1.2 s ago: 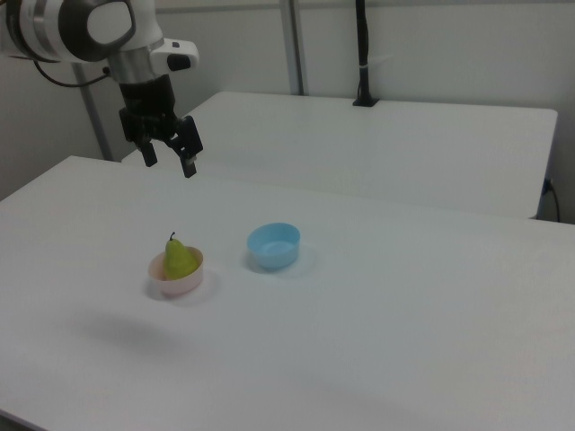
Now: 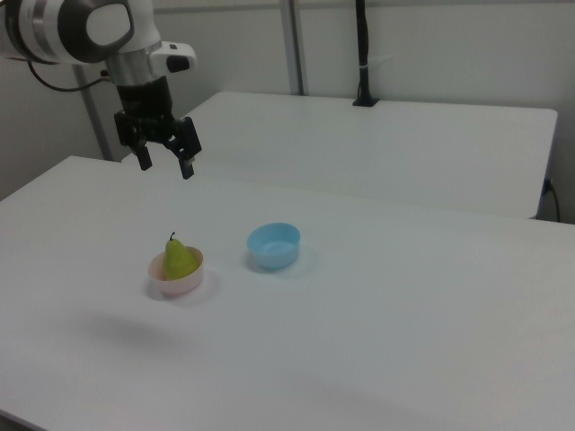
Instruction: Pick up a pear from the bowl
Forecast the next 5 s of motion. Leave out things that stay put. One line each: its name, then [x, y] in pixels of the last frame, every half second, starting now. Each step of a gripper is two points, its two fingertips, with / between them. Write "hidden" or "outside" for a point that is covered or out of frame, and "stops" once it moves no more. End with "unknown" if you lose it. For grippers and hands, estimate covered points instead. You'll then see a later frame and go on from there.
green pear: [179, 261] [179, 261] [179, 261] [179, 261] [179, 261] [179, 261] [178, 260] [175, 246] [171, 229] [187, 233] [224, 259]
gripper: [188, 177]/[150, 170] [177, 191]/[136, 188] [177, 221]/[137, 220] [187, 243]/[149, 242] [193, 255]/[158, 256] [193, 260]/[159, 261] [191, 262]/[163, 263] [191, 260]/[163, 261] [183, 237]/[154, 238] [204, 227]/[176, 227] [256, 256]/[227, 252]

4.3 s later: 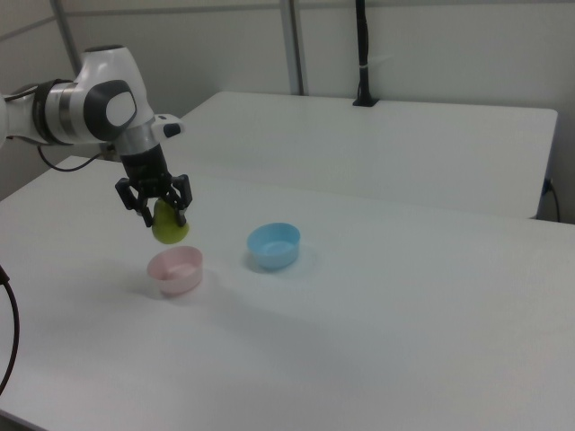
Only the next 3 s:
green pear: [169, 221] [206, 246] [242, 272] [265, 288] stops
gripper: [182, 225]/[153, 226] [236, 238]/[208, 235] [271, 278]/[243, 273] [278, 291]/[249, 286] [283, 277]/[245, 272] [246, 222]/[209, 218] [183, 190]/[147, 185]

